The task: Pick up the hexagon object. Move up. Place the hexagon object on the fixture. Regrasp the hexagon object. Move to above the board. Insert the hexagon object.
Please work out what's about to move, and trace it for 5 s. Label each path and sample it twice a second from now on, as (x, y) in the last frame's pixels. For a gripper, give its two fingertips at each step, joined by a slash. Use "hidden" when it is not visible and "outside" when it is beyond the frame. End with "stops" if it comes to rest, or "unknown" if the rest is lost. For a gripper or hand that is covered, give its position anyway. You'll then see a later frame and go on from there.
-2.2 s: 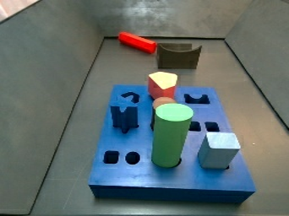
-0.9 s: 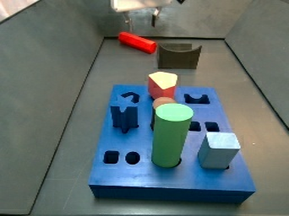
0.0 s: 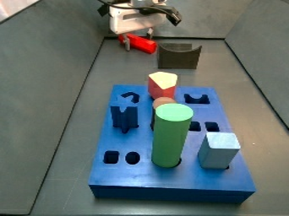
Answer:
red hexagonal peg: (137, 42) (139, 43) (139, 43) (140, 36) (140, 25) (141, 14) (144, 5) (150, 2) (162, 4) (177, 8) (187, 5)
gripper: (148, 44)/(130, 50) (144, 46)/(136, 48) (145, 46)/(137, 48) (146, 42)/(138, 44) (146, 32)/(137, 34) (147, 20)/(138, 22) (147, 4)/(137, 6) outside (170, 4)/(156, 6) (184, 10)/(169, 12) (193, 11)/(178, 13)

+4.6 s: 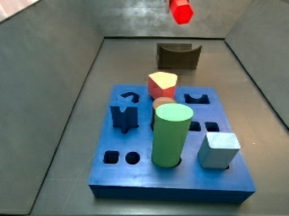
red hexagonal peg: (180, 8) (188, 4) (184, 2) (182, 3) (181, 20) (181, 38) (180, 44) stops
gripper: (187, 11)/(171, 13) (194, 9)/(179, 11) (191, 6)/(177, 7) (191, 6)/(177, 7) (188, 27)/(175, 26) (187, 46)/(175, 46) (193, 49)/(170, 48) (198, 35)/(170, 35) (203, 15)/(172, 14) outside outside

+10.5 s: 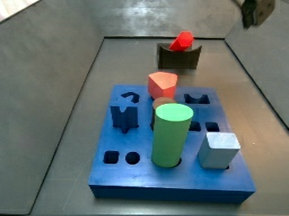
red hexagonal peg: (180, 45) (180, 45) (180, 45) (178, 46) (179, 30) hidden hidden hidden hidden (147, 4) (143, 11)
gripper: outside (201, 20)/(170, 20) (199, 36)/(169, 35) (189, 45)/(176, 45) (188, 28)/(174, 29) (185, 6)/(170, 7) outside outside outside outside outside

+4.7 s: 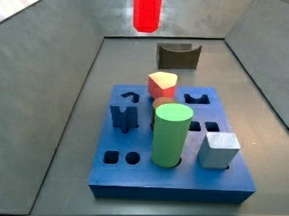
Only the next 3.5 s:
red hexagonal peg: (147, 4) (141, 15) (135, 29) (128, 52) (127, 63) (130, 66) (134, 69) (136, 72)
gripper: outside outside outside (136, 41)/(115, 36) (137, 52)/(118, 46) (140, 51)/(122, 45) (146, 65)/(131, 58) (147, 66)/(131, 59)

